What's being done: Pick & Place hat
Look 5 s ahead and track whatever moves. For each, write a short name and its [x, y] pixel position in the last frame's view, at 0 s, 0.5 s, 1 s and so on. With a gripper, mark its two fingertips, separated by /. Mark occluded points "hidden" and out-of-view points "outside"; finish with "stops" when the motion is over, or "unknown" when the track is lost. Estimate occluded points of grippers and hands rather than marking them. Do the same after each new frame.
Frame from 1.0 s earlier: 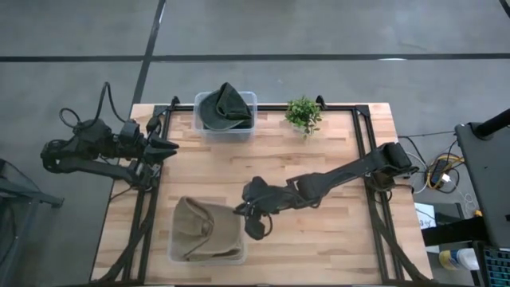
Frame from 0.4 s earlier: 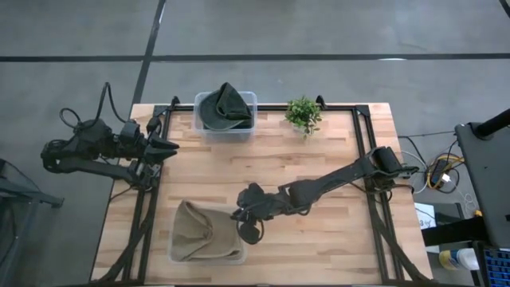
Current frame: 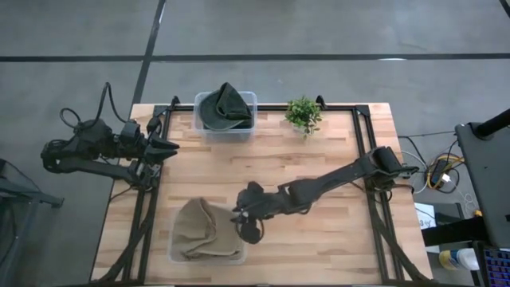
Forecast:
robot's left gripper: [187, 150]/[186, 154] [188, 150]/[187, 154] [188, 150]/[187, 154] [188, 150]/[187, 154] [188, 149]/[187, 153] [188, 150]/[187, 154] [188, 150]/[187, 154] [194, 154]/[194, 155] [186, 157]/[186, 157] [182, 164]/[182, 164] [195, 169]/[195, 169]
robot's right gripper: [231, 220]/[233, 212] [212, 214]/[214, 202] [197, 229]/[197, 216] [188, 237]/[188, 224] [184, 239]/[183, 226] [204, 233]/[203, 222] [238, 200]/[238, 200] [282, 184]/[282, 184] [312, 174]/[312, 174] [317, 175]/[317, 175] [315, 181]/[315, 181]

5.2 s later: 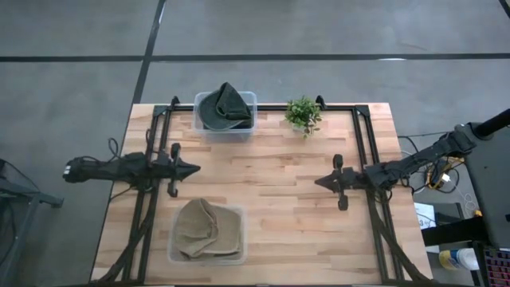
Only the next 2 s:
robot's left gripper: [199, 169]/[199, 169] [198, 156]/[198, 156] stops

